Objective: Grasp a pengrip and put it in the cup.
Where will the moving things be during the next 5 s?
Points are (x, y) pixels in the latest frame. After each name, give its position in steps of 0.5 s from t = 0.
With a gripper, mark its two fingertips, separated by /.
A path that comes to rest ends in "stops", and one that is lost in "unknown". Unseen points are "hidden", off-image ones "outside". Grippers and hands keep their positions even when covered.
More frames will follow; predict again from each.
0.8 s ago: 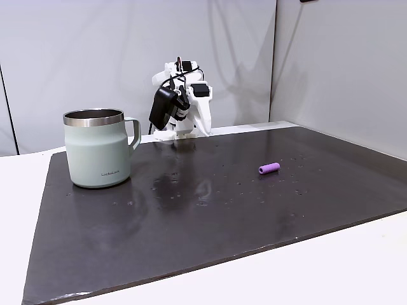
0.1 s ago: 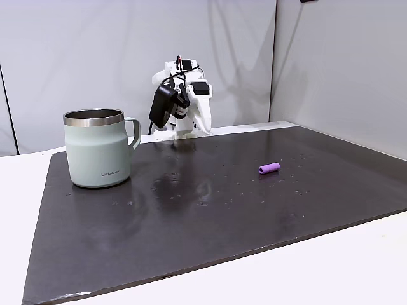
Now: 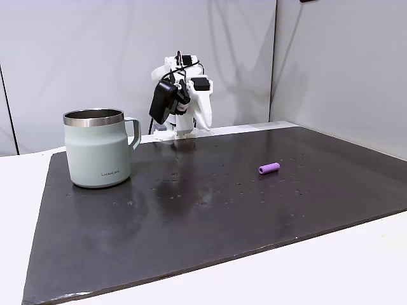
purple pen grip: (269, 168) (269, 168) (269, 168) (269, 168) (269, 168) (269, 168) (268, 165) (261, 150) (254, 134) (213, 91) (144, 74)
white robot gripper: (209, 130)/(207, 130) (223, 116)/(221, 114) (230, 138)/(228, 137) (235, 153)/(233, 152) (249, 159)/(246, 158) (265, 162)/(259, 161) (272, 168)/(261, 165) (264, 152)/(257, 149) (255, 136)/(253, 133) (214, 92)/(212, 90) (143, 74)/(144, 72)

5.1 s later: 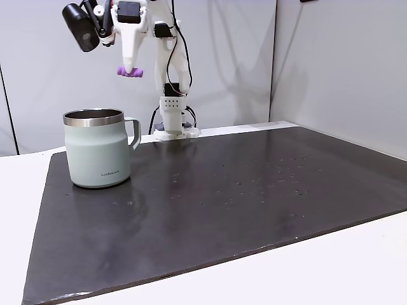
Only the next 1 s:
purple pen grip: (130, 72) (95, 83) hidden
white robot gripper: (128, 72)/(130, 71) (93, 83)/(95, 81) (92, 88)/(86, 79)

